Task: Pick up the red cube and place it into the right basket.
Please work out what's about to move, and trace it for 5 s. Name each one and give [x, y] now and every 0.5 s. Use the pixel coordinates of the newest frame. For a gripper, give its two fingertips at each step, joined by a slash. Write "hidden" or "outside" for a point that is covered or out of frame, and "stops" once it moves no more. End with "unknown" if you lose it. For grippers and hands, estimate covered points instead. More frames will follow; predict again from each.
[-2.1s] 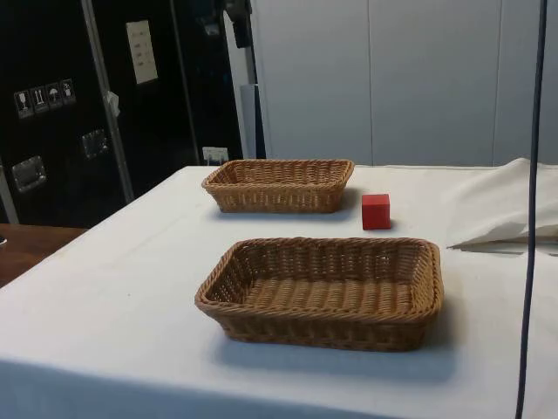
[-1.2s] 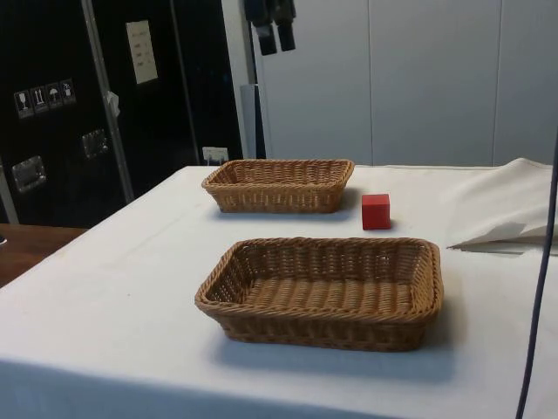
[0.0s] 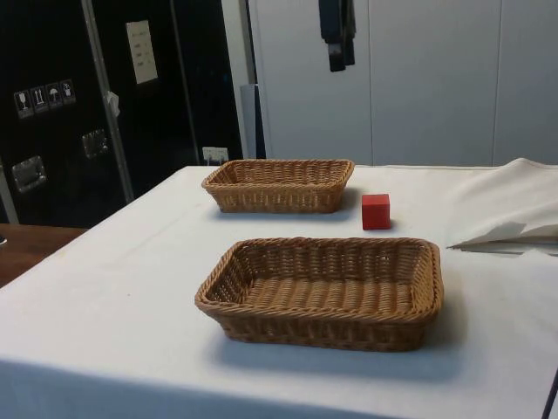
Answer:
black two-finger gripper: [337, 69]/[348, 63] [348, 83]/[357, 76] [356, 109]/[364, 99] [364, 135]/[371, 122] [372, 161]/[378, 146] [373, 177]/[379, 161] [376, 188]/[382, 169] [377, 196]/[383, 176] [375, 201]/[381, 181] [375, 204]/[380, 185] [372, 208]/[377, 188]

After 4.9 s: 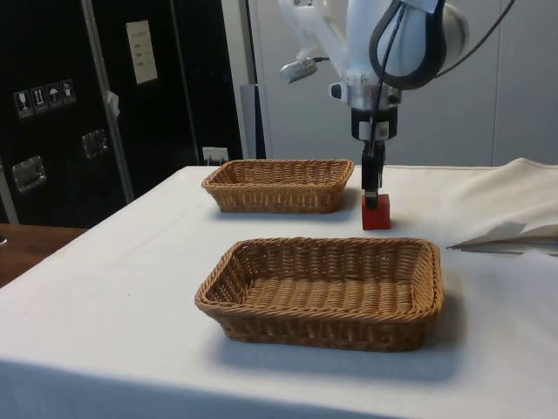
red cube: [376, 212] [376, 212] [376, 212] [375, 212] [374, 208] [369, 194] [362, 174] [353, 156] [337, 151] [316, 155] [301, 166]
black two-finger gripper: [371, 207]/[377, 187] [373, 212]/[378, 191] [370, 214]/[375, 192] [373, 217]/[378, 199] [374, 214]/[377, 199] [368, 199]/[373, 185] [361, 179]/[366, 166] [351, 160]/[358, 148] [334, 154]/[342, 144] [312, 158]/[321, 148] [296, 170]/[306, 160]

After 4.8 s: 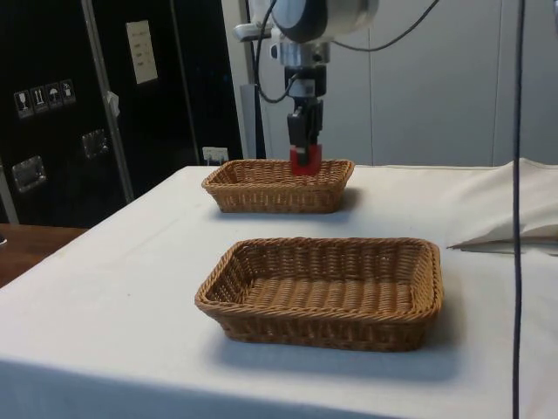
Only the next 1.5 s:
red cube: [306, 160] [293, 175] [289, 186] [289, 186]
black two-finger gripper: [302, 163]/[311, 154] [289, 180]/[298, 169] [286, 180]/[303, 166] [283, 165]/[300, 152]

